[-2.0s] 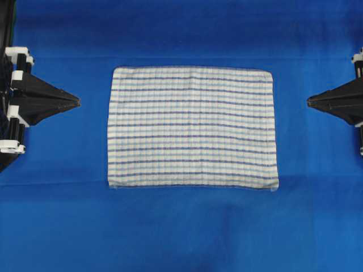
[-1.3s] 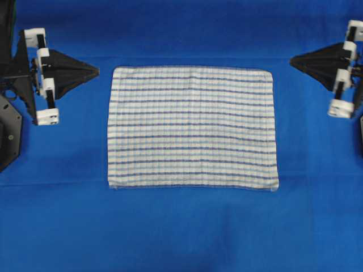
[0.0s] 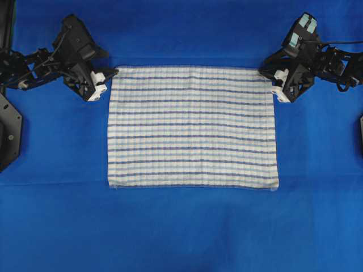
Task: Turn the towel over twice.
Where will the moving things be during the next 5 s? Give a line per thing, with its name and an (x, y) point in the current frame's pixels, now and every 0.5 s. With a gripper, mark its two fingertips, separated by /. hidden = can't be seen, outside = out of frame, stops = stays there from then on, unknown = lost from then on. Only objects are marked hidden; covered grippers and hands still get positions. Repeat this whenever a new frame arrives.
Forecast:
blue-striped white towel: (192, 127) (192, 126) (192, 118) (194, 84) (195, 44) (196, 24) (198, 33) (200, 79) (196, 108) (198, 118) (198, 125)
robot's left gripper: (110, 51)/(121, 70) (113, 63)/(115, 66) (115, 47)/(117, 50) (112, 7)/(115, 11) outside outside (110, 6)/(112, 11) (105, 87)/(105, 92) (105, 146)/(104, 151) (112, 153)/(110, 165) (115, 144)/(109, 178)
robot's right gripper: (261, 78)/(273, 59) (264, 73)/(269, 64) (265, 63)/(270, 54) (275, 23)/(283, 14) outside outside (295, 1)/outside (296, 92)/(298, 79) (286, 147)/(287, 134) (285, 160)/(285, 148) (284, 171)/(283, 137)

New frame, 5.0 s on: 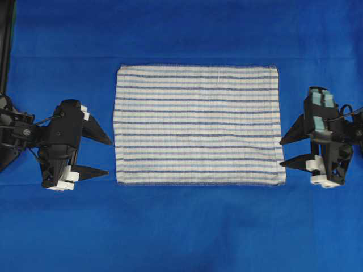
blue-striped white towel: (199, 125) (199, 125) (199, 125) (199, 125) (199, 125) (199, 125) (198, 121) (196, 100) (199, 45) (199, 21) (197, 34)
robot's left gripper: (115, 144)/(109, 178) (124, 117)/(119, 155) (117, 100)/(113, 141) (122, 63)/(128, 97) (123, 51)/(133, 80) (124, 53)/(134, 78) (127, 66)/(129, 69) (125, 36)/(127, 39) outside outside outside
robot's right gripper: (284, 171)/(283, 137) (285, 125)/(287, 87) (293, 112)/(296, 73) (277, 79)/(290, 47) (269, 70)/(284, 44) (266, 78)/(280, 54) (269, 70)/(274, 62) (271, 46)/(277, 37) outside outside outside

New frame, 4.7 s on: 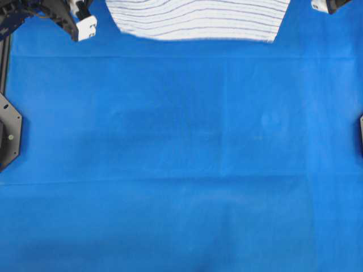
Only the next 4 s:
blue-striped white towel: (199, 12) (197, 49) (195, 86) (193, 107) (192, 112) (191, 115) (192, 119) stops
robot's left gripper: outside (113, 25)/(114, 29) (122, 120)/(122, 124) (121, 161)/(120, 164) (121, 161)/(121, 165) (122, 153)/(118, 173) (128, 143)/(121, 178) (126, 105)/(122, 143) (102, 80)/(100, 121)
robot's right gripper: outside (291, 18)/(298, 5) (286, 114)/(288, 102) (279, 153)/(280, 141) (275, 164)/(276, 152) (272, 175)/(274, 147) (271, 170)/(271, 134) (284, 123)/(287, 82) (292, 100)/(299, 59)

